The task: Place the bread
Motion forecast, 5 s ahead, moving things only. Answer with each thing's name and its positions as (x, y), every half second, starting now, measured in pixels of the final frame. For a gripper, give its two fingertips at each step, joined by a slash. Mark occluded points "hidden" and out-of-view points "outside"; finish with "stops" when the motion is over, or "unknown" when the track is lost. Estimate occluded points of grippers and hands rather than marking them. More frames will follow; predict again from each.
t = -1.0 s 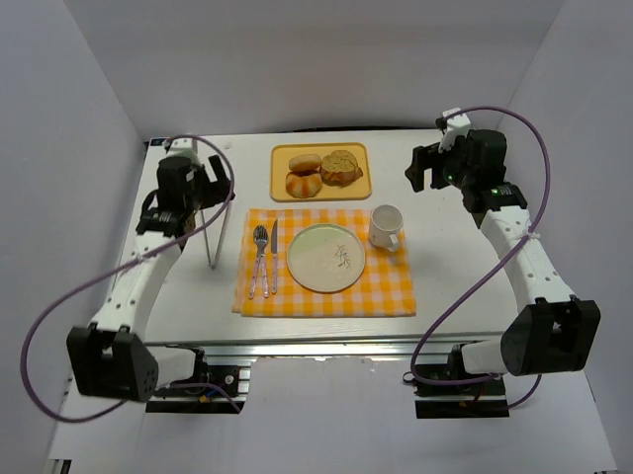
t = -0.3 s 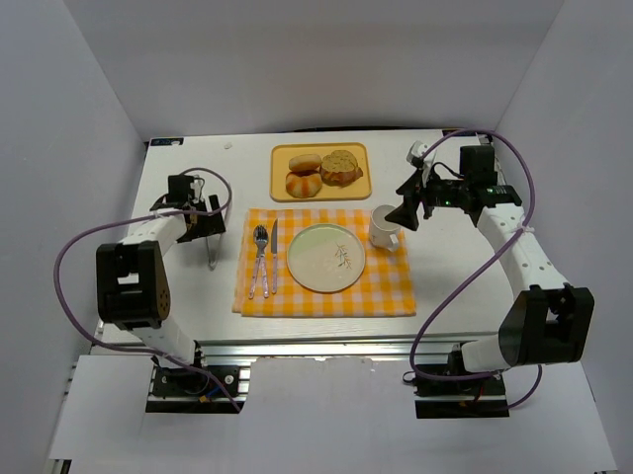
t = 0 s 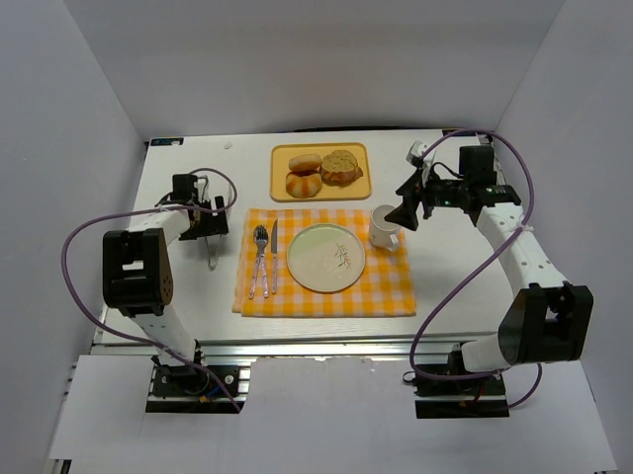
metal tongs: (215, 223) (217, 220) (221, 210) (266, 172) (284, 166) (288, 174) (289, 174) (291, 174) (290, 183) (293, 217) (298, 244)
golden bagel: (305, 163) (305, 163) (305, 163) (305, 163) (305, 163) (305, 163) (305, 163) (305, 162) (310, 170) (324, 198) (333, 223)
robot's left gripper: (199, 236)/(225, 232) (210, 233)/(229, 233) (223, 229)/(223, 229) (269, 182)/(279, 178) (277, 174)/(291, 178) (270, 179)/(281, 190) (270, 175)/(281, 187) (274, 177)/(284, 189) (274, 173)/(279, 178) (282, 206)/(287, 210) (298, 253)/(303, 257)
robot's right gripper: (384, 217)/(396, 193) (388, 216)/(400, 194) (393, 211)/(406, 191) (399, 204)/(413, 183) (404, 204)/(419, 184) stops

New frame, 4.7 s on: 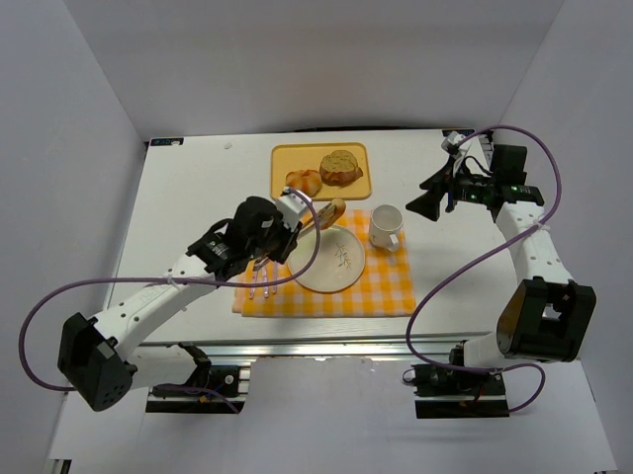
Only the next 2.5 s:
metal tongs: (296, 234) (301, 254) (301, 262) (264, 242) (220, 224) (213, 231)
golden bagel: (331, 213) (335, 232) (341, 247) (344, 254) stops
robot's left gripper: (291, 239)/(296, 243) (297, 258)/(305, 266) (295, 262)/(308, 274) (278, 243)/(281, 244) (202, 238)/(215, 237) (195, 235)/(222, 231)

